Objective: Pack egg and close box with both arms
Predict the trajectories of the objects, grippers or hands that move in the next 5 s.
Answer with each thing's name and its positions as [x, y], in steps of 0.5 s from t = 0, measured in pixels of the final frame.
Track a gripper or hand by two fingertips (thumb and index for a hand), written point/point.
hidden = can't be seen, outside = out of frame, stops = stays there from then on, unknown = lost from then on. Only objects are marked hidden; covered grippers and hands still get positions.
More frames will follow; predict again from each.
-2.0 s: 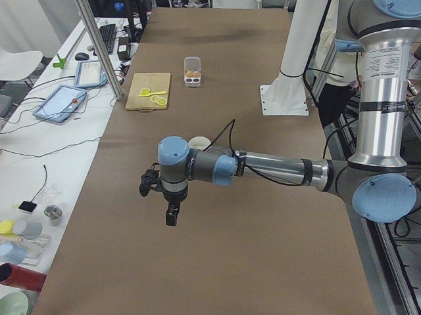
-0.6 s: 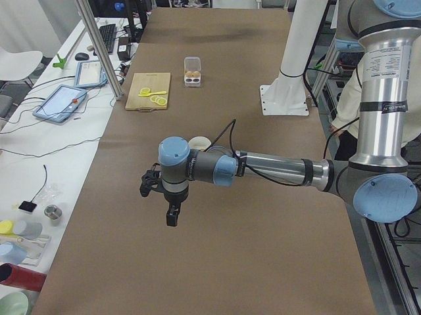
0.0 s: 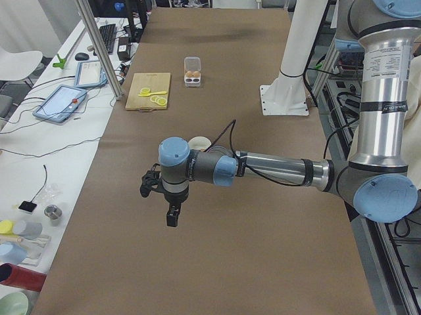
person's hand: outside outside [394, 275]/[401, 282] [391, 256]/[396, 263] [390, 239]/[393, 246] [392, 226]/[394, 233] [393, 214]/[395, 220] [394, 205]/[396, 211] [393, 204]/[396, 210] stops
robot's left gripper: [174, 225]/[181, 203] [174, 225]/[181, 203] [175, 224]/[181, 203] [166, 212]/[173, 192] [155, 181]/[164, 163] [159, 147]/[165, 131] [176, 138]/[179, 124] [186, 141]/[188, 129] [192, 146]/[193, 134] [194, 149]/[195, 139] [197, 151]/[197, 142]

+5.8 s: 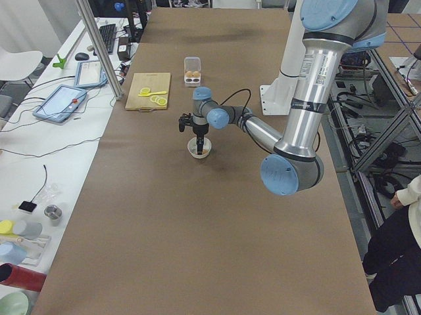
brown egg: [201, 152] [201, 152] [201, 152] [201, 152] [201, 152] [201, 149] [202, 140] [200, 121] [195, 95] [193, 85] [192, 77]
person's hand: [391, 201]/[394, 207] [390, 202]/[394, 208] [390, 202]/[394, 208] [392, 203]/[395, 209] [393, 203]/[396, 210] [394, 204]/[397, 211] [397, 207]/[400, 214] [399, 208]/[403, 214] [402, 206]/[405, 212] outside outside
robot's left gripper: [200, 155]/[200, 146] [201, 154]/[202, 145] [202, 155]/[203, 146] [202, 156]/[203, 147] [202, 155]/[203, 148] [202, 154]/[203, 148] [203, 148]/[204, 142] [197, 122]/[197, 116] [195, 99]/[195, 92] [195, 89]/[194, 82] [192, 81]/[192, 74]

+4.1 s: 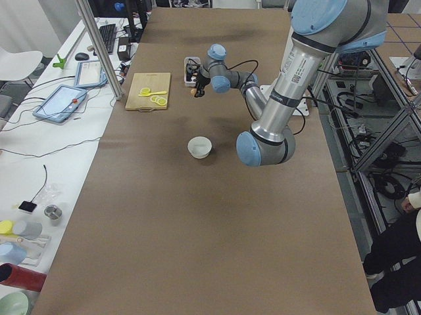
brown egg: [195, 91] [193, 84] [192, 76] [190, 71] [189, 69] [189, 71] [189, 73] [188, 77] stops
person's hand: [402, 205]/[405, 211] outside outside outside outside outside outside outside outside [415, 59]/[418, 52] [411, 43]/[416, 38]
robot's left gripper: [196, 97]/[195, 90] [194, 88]/[194, 81] [192, 80]/[192, 74] [192, 74]/[192, 68] [190, 74]/[190, 68] [190, 77]/[190, 71] [190, 78]/[190, 72] [191, 80]/[191, 69] [190, 77]/[190, 64] [186, 79]/[187, 66] [178, 90]/[179, 76]
robot's right gripper: [207, 1]/outside [206, 1]/outside [206, 1]/outside [206, 2]/outside [205, 3]/outside [204, 3]/outside [204, 3]/outside [204, 3]/outside [204, 3]/outside [202, 6]/[202, 2] [198, 18]/[199, 14]

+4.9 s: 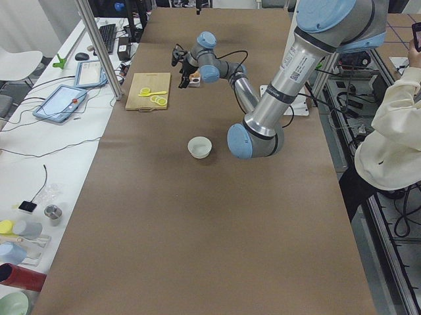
robot's left gripper: [180, 88]/[181, 74] [170, 98]/[172, 84] [165, 99]/[166, 84] [163, 98]/[165, 83] [163, 98]/[165, 83] [162, 100]/[163, 84] [163, 108]/[165, 93] [161, 132]/[165, 117] [155, 158]/[162, 141] [154, 190]/[162, 171] [161, 210]/[168, 189]
robot's right gripper: [198, 15]/[199, 11] [197, 32]/[198, 31] [196, 44]/[196, 44] [196, 56]/[196, 56] [193, 63]/[193, 63] [191, 71]/[191, 71] [190, 70]/[190, 70] [184, 59]/[187, 57] [177, 34]/[180, 30] [187, 20]/[187, 13] [202, 10]/[202, 4]

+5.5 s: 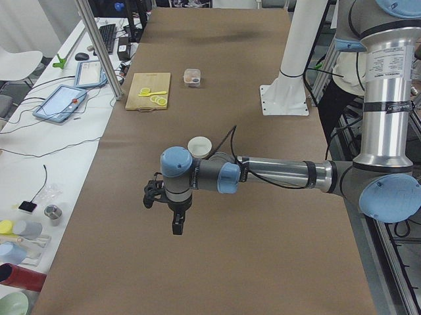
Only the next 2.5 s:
robot's left gripper: [179, 231]/[183, 208] [186, 236]/[189, 213] [182, 229]/[185, 205] [181, 227]/[184, 203] stops

